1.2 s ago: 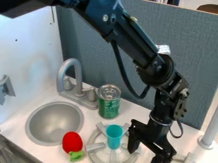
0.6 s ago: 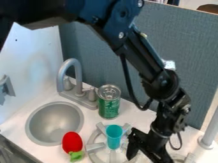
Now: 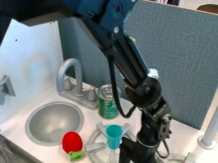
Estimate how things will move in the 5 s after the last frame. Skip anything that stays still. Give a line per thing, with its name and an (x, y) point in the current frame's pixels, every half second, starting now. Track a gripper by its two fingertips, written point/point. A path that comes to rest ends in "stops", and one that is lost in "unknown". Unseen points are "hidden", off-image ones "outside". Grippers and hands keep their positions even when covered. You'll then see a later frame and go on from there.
small blue object: hidden hidden hidden hidden (130, 161) (144, 161) (166, 162) hidden hidden hidden hidden

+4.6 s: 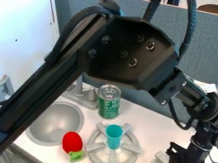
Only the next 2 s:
black robot gripper: outside outside outside (134, 156)/(160, 162) (91, 146)/(113, 162)

